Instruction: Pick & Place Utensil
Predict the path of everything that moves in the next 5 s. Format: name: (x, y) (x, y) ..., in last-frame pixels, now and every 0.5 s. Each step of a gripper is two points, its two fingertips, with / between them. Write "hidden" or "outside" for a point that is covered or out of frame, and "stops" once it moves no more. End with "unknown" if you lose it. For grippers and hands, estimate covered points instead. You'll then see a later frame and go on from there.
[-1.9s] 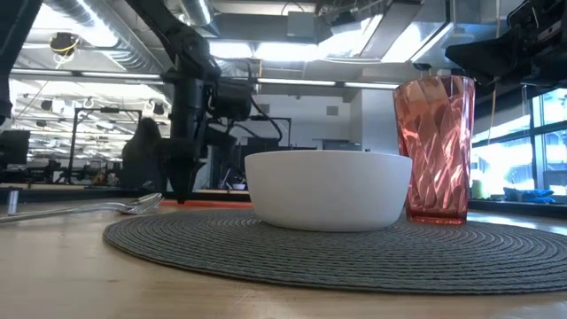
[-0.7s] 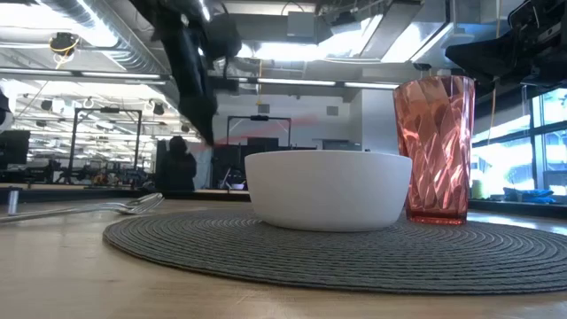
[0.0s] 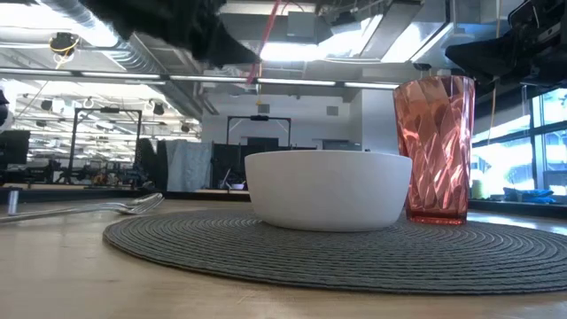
red straw: (264, 39) (283, 49) (283, 45) (283, 43) (284, 43) (284, 44) (284, 46) (293, 47) (346, 27) (406, 11) (438, 22)
robot's left gripper: (260, 62)/(260, 62) (280, 75)/(280, 75) (281, 71)/(281, 71) (281, 67)/(281, 67) (282, 69)/(282, 69) (281, 72)/(281, 72) (281, 73)/(281, 73) (266, 100)/(266, 100) (207, 112)/(207, 112) (172, 124)/(172, 124) (172, 122)/(172, 122)
robot's right gripper: (448, 53)/(447, 54) (446, 31)/(445, 33) outside outside outside outside outside outside outside outside outside

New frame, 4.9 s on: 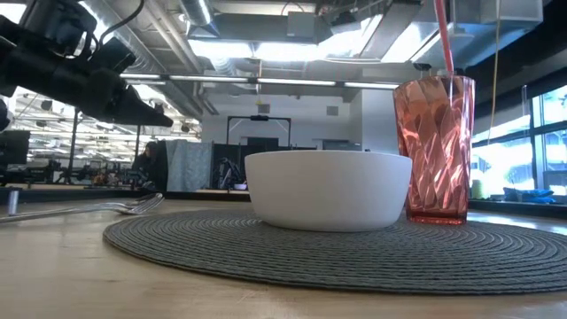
red straw: (441, 16) (426, 46) (427, 99) (426, 99) (425, 99) (432, 94) (423, 100) (411, 106) (407, 112) (410, 119) (412, 122)
robot's left gripper: (172, 122)/(172, 122) (172, 122)/(172, 122) (172, 122)/(172, 122) (172, 122)/(172, 122) (173, 121)/(173, 121) (174, 118)/(174, 118) (174, 117)/(174, 117) (172, 123)/(172, 123) (171, 125)/(171, 125) (159, 148)/(159, 148) (128, 157)/(128, 157)
robot's right gripper: outside outside outside (387, 13)/(386, 14) outside outside/(404, 2) outside outside outside (483, 2)/(482, 2) (483, 2)/(482, 2)

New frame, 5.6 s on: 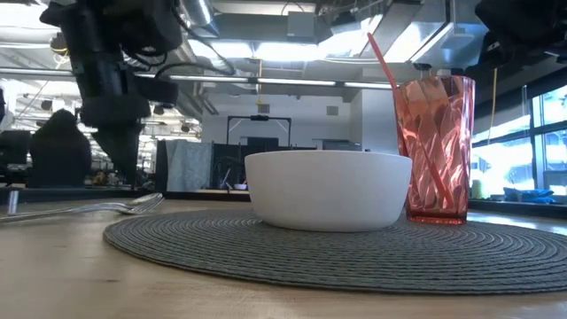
metal spoon: (96, 206) (96, 206) (96, 206) (112, 201) (159, 163) (249, 119) (308, 132) hidden hidden hidden hidden
robot's left gripper: (132, 178)/(134, 180) (111, 196)/(114, 201) (110, 211)/(112, 218) (124, 214)/(124, 214) (177, 158)/(177, 158) (242, 122)/(242, 122) (306, 129)/(305, 130) (298, 158)/(298, 159) (296, 166)/(292, 168) (289, 137)/(279, 142) (201, 62)/(201, 62)

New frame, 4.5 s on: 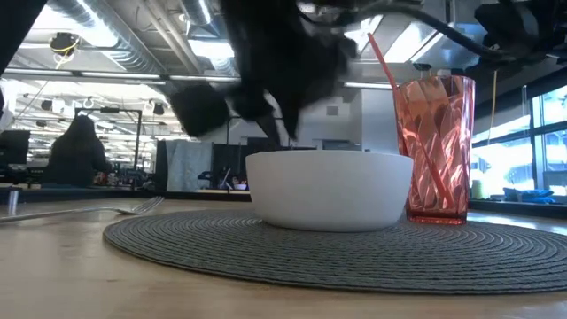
metal fork: (86, 211) (86, 211) (88, 211) (89, 211) (90, 211) (88, 211) (89, 210) (109, 182) (178, 139) (287, 131) (342, 140)
robot's left gripper: (289, 137)/(279, 142) (201, 62)/(201, 62) (149, 150)/(149, 150) (117, 193)/(120, 191) (107, 210)/(111, 206) (118, 203)/(122, 201) (101, 221)/(101, 222) (112, 204)/(112, 205) (197, 113)/(197, 113) (288, 120)/(287, 121) (332, 132)/(331, 133)

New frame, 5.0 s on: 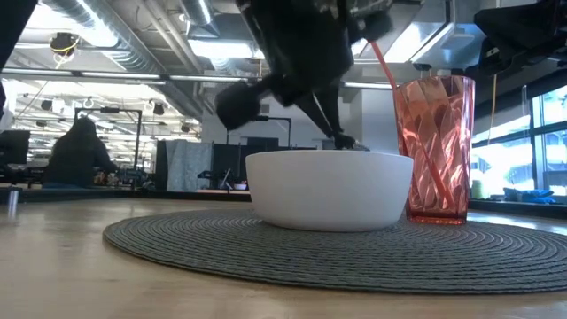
metal fork: (342, 140) (326, 163) hidden hidden hidden hidden hidden hidden hidden hidden hidden
robot's left gripper: (332, 132)/(331, 133) (332, 172)/(331, 172) (339, 168)/(332, 171) (319, 73)/(316, 76) (205, 0)/(204, 0) outside (119, 5)/(119, 5) (133, 53)/(133, 53) (139, 63)/(139, 63) stops
robot's right gripper: (484, 13)/(481, 15) (484, 13)/(481, 15) (484, 13)/(481, 15) (484, 16)/(481, 18) (482, 18)/(481, 18) (474, 25)/(474, 25) (473, 23)/(473, 23) (468, 32)/(468, 32) (463, 45)/(463, 45) (460, 49)/(460, 50) (460, 50)/(459, 51)

